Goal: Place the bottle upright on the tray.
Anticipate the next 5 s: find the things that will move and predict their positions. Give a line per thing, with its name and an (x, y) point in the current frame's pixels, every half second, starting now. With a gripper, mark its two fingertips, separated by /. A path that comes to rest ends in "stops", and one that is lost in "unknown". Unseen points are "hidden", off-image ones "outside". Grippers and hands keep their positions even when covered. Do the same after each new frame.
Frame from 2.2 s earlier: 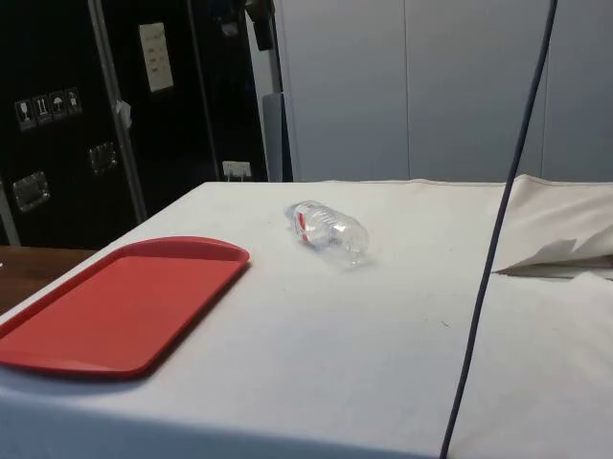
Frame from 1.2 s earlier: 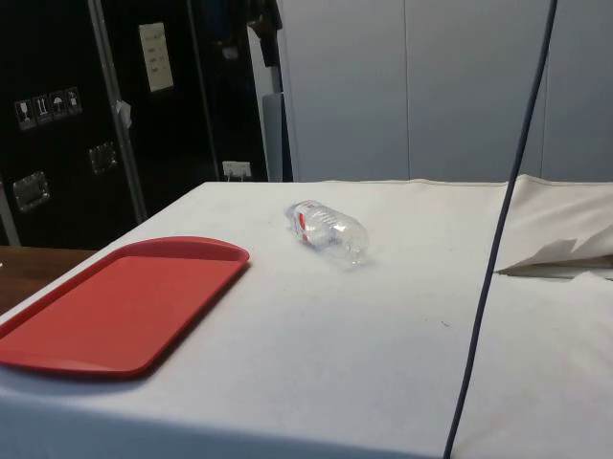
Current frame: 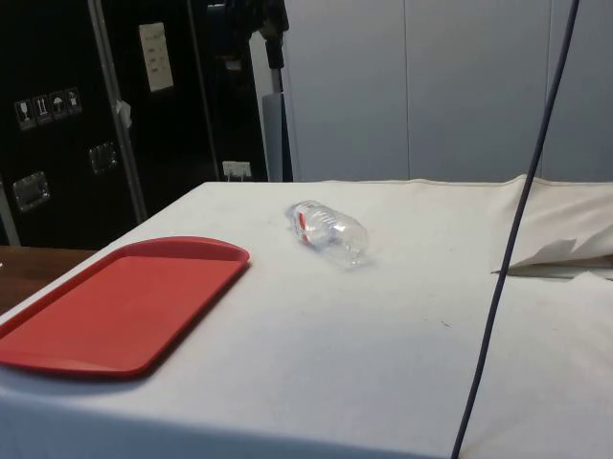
black two-finger gripper: (236, 87)/(277, 67) (238, 97)/(280, 76) (240, 107)/(284, 86) (249, 121)/(292, 100) (260, 134)/(301, 114) (273, 145)/(312, 126) (276, 162)/(315, 143) (278, 175)/(318, 157) (282, 185)/(322, 168) (284, 189)/(324, 173) (288, 198)/(326, 181)

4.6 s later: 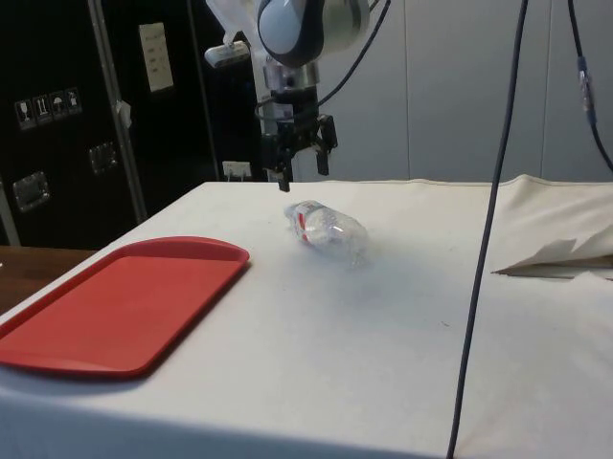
black two-finger gripper: (284, 189)/(324, 173) (288, 200)/(327, 183) (287, 200)/(325, 184) (285, 201)/(324, 186) (284, 202)/(323, 187) (285, 199)/(323, 185) (289, 196)/(326, 183) (294, 194)/(331, 181) (295, 197)/(331, 182) (295, 202)/(331, 186) (297, 205)/(333, 189)

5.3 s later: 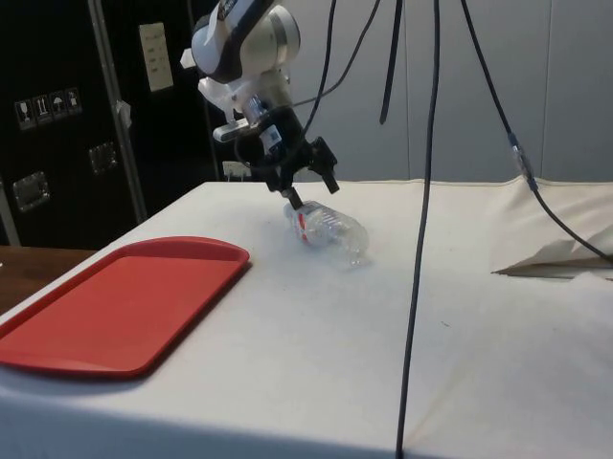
black two-finger gripper: (298, 207)/(334, 191) (300, 211)/(337, 194) (294, 212)/(332, 195) (288, 215)/(326, 197) (290, 215)/(330, 198) (291, 212)/(331, 195) (291, 214)/(331, 195) (292, 216)/(332, 197) (291, 215)/(330, 197) (284, 219)/(325, 201) (281, 223)/(324, 205)

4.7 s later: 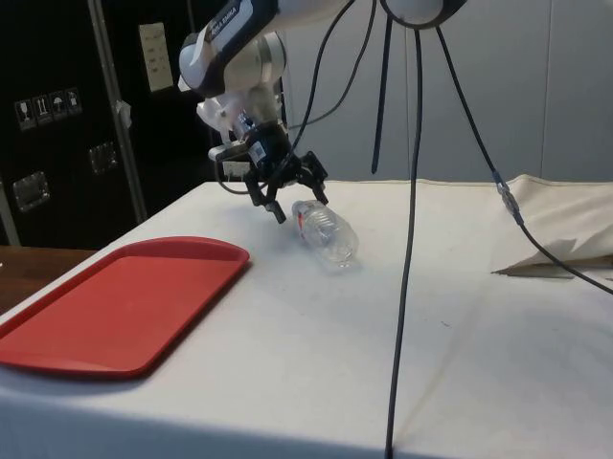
clear plastic bottle: (326, 230) (321, 229) (320, 229) (319, 229) (319, 229) (319, 229) (319, 229) (319, 227) (319, 224) (318, 214) (312, 190)
black two-finger gripper: (282, 222)/(324, 204) (281, 223)/(325, 206) (280, 226)/(324, 208) (280, 229)/(324, 210) (281, 231)/(326, 212) (282, 231)/(327, 212) (281, 233)/(326, 213) (287, 232)/(320, 213) (297, 229)/(312, 212) (297, 220)/(311, 204) (292, 197)/(306, 181)

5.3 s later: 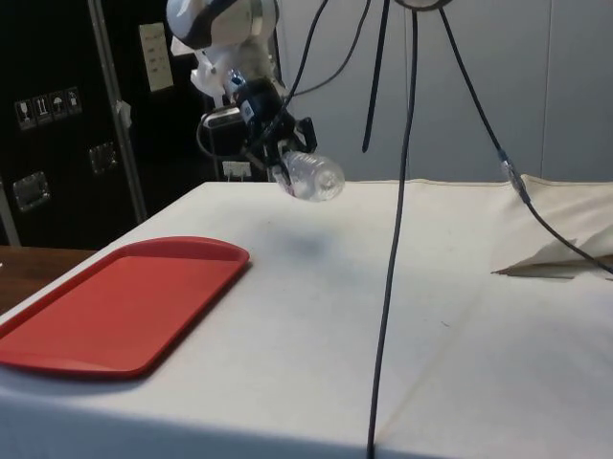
clear plastic bottle: (307, 176) (306, 155) (301, 150) (296, 147) (290, 144) (283, 145) (275, 148) (266, 150) (258, 143) (252, 130) (248, 119)
black two-finger gripper: (288, 183)/(304, 167) (287, 162)/(301, 146) (282, 156)/(297, 140) (275, 152)/(291, 136) (269, 149)/(285, 132) (261, 147)/(278, 130) (252, 148)/(270, 131) (244, 148)/(262, 130) (237, 139)/(255, 122) (231, 126)/(249, 108) (226, 114)/(245, 97)

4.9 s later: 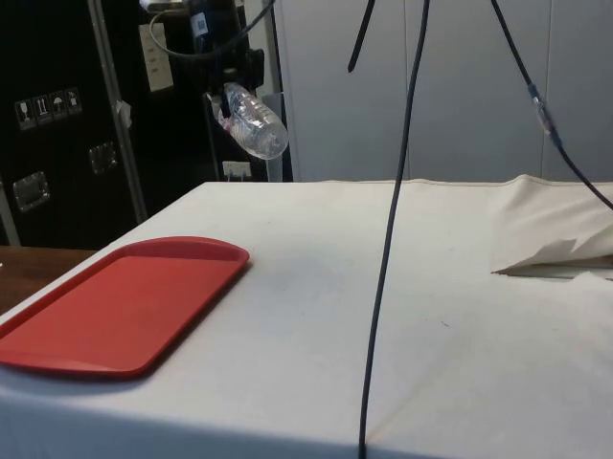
clear plastic bottle: (249, 120) (243, 112) (236, 108) (226, 108) (225, 109) (230, 110) (232, 112) (236, 112) (239, 113) stops
black two-finger gripper: (227, 116)/(246, 99) (220, 107)/(240, 90) (213, 103)/(233, 86) (203, 102)/(223, 84) (202, 101)/(222, 84) (206, 103)/(226, 86) (209, 106)/(229, 89) (212, 108)/(232, 90) (215, 109)/(235, 92) stops

